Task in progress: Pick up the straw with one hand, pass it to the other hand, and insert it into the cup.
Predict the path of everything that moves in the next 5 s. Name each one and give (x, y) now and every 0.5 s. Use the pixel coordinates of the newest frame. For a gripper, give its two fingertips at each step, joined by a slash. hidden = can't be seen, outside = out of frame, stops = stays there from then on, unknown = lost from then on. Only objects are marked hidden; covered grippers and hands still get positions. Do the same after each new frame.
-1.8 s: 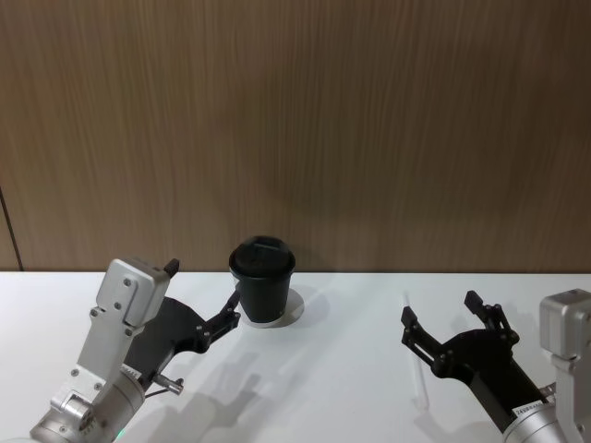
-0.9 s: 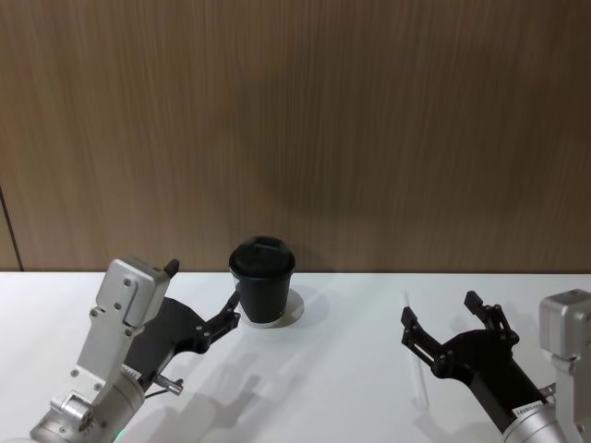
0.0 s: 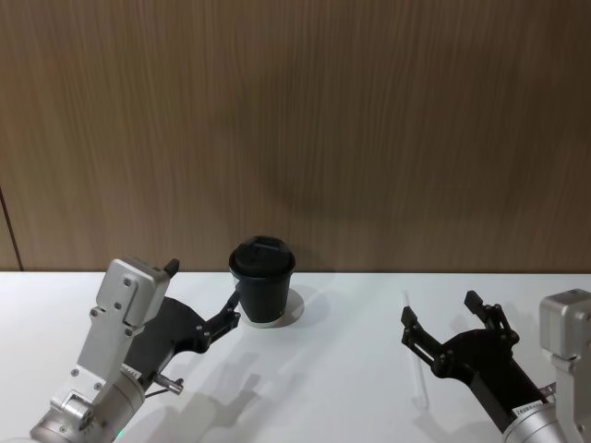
robot's right gripper: (409, 311)/(471, 294) (416, 313)/(476, 295) (429, 325)/(487, 306) (420, 346)/(474, 325) (405, 361)/(458, 337) (400, 370)/(452, 348) (401, 370)/(451, 346) (399, 388)/(448, 362) (395, 391)/(443, 368) (391, 392)/(440, 371) (390, 391)/(438, 372)

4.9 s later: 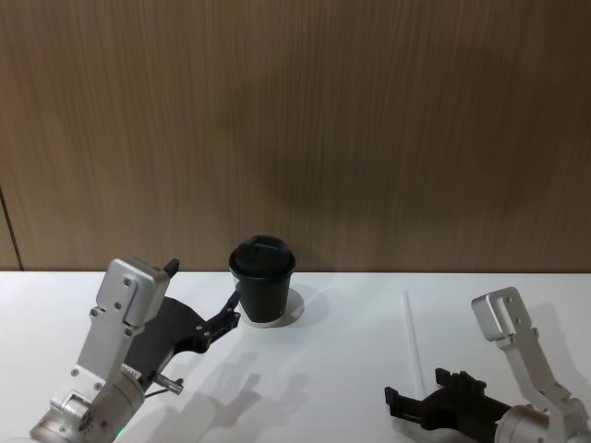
white plastic straw: (415, 349) (415, 349) (415, 349) (414, 349) (411, 348) (380, 348) (385, 343) (411, 316) (439, 289) (446, 277) (437, 264)
robot's right gripper: (390, 392)/(438, 372) (389, 390)/(437, 370) (388, 390)/(436, 370) (392, 387)/(430, 372) (405, 383)/(420, 377) (413, 381)/(415, 380) (415, 380)/(416, 379) (443, 356)/(444, 355) (475, 335)/(477, 335) (486, 331)/(487, 330) (485, 322)/(487, 321)

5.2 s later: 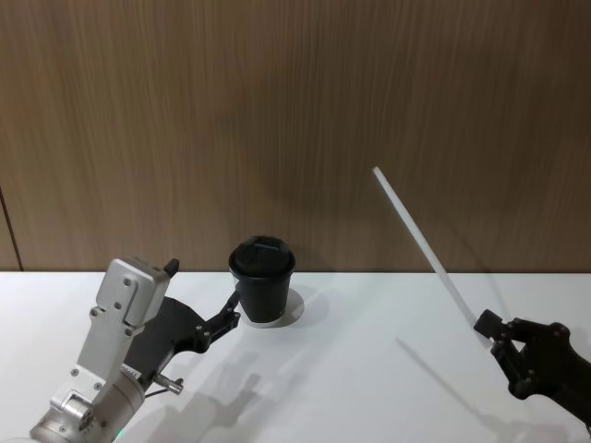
white plastic straw: (432, 257) (408, 229) (395, 215) (392, 209) stops
robot's left gripper: (176, 262)/(235, 294) (176, 262)/(235, 294) (176, 261)/(235, 293) (189, 261)/(246, 291) (217, 252)/(270, 279) (258, 228)/(304, 253) (310, 189)/(348, 209) (336, 173)/(371, 192) (357, 170)/(393, 188) (368, 169)/(404, 187) (378, 171)/(400, 182)
robot's right gripper: (482, 316)/(483, 315) (464, 295)/(464, 293) (456, 284)/(457, 282) stops

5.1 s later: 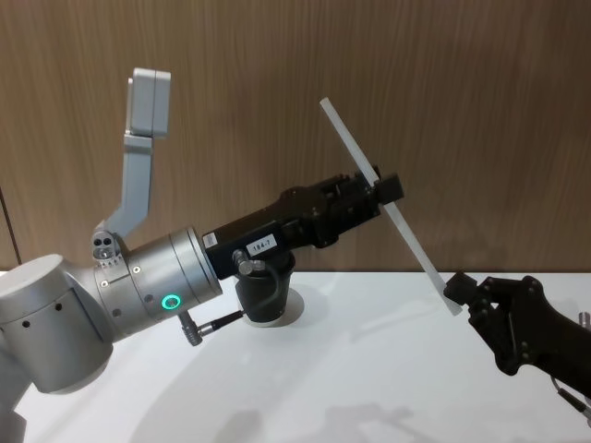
white plastic straw: (391, 207) (388, 208) (387, 208) (383, 208) (357, 202) (318, 192) (279, 181) (239, 171) (233, 171) (233, 172) (241, 181)
robot's left gripper: (380, 172)/(398, 181) (382, 178)/(385, 179) (382, 178)/(383, 179) (377, 177)/(379, 178) (358, 181)/(359, 182) (328, 174)/(330, 176) (282, 159)/(285, 161) (241, 151)/(243, 153) (232, 152)/(234, 153) (234, 153)/(237, 154) (244, 161)/(246, 162)
robot's right gripper: (454, 280)/(455, 278) (454, 280)/(455, 278) (446, 288)/(453, 265) (440, 303)/(457, 251) (440, 310)/(459, 248) stops

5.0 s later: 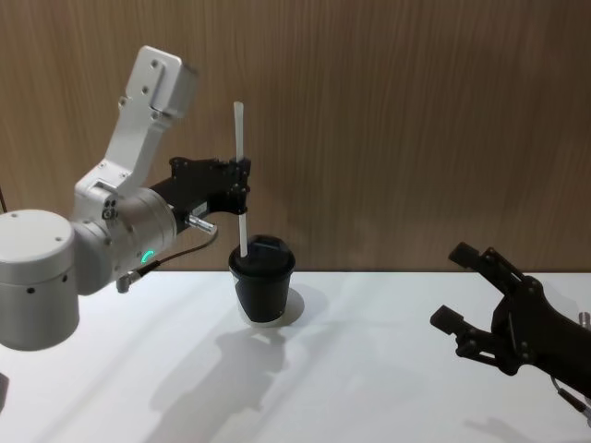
white plastic straw: (241, 181) (249, 186) (254, 187) (255, 190) (256, 192) (259, 197) (262, 224) (264, 247) (264, 253) stops
robot's left gripper: (244, 161)/(246, 162) (252, 167)/(254, 168) (257, 169)/(259, 170) (258, 170)/(260, 171) (259, 174)/(261, 174) (263, 179)/(265, 180) (258, 179)/(273, 186) (247, 174)/(287, 192) (236, 172)/(290, 197) (235, 176)/(289, 202) (246, 177)/(300, 206)
robot's right gripper: (440, 310)/(459, 248) (440, 310)/(459, 248) (440, 310)/(459, 248) (440, 310)/(459, 248) (440, 310)/(459, 248) (440, 310)/(459, 248) (440, 310)/(459, 248) (440, 310)/(459, 248) (434, 292)/(454, 231) (407, 251)/(432, 199) (379, 238)/(409, 195)

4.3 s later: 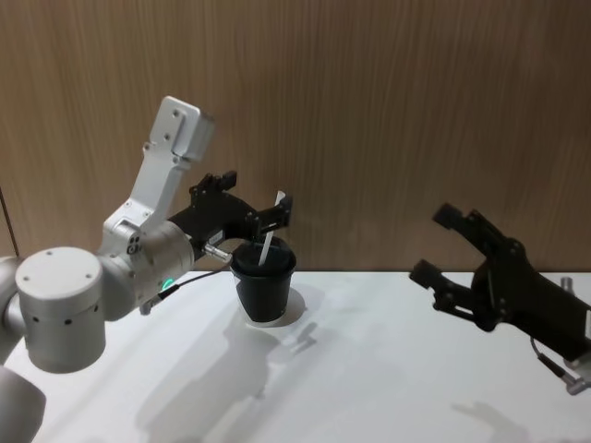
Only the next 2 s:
robot's left gripper: (235, 174)/(288, 200) (241, 177)/(294, 204) (253, 178)/(306, 209) (259, 179)/(312, 212) (260, 179)/(313, 213)
robot's right gripper: (418, 263)/(441, 207) (388, 242)/(417, 195) (370, 229)/(404, 193) (363, 219)/(402, 191) (361, 217)/(402, 191)

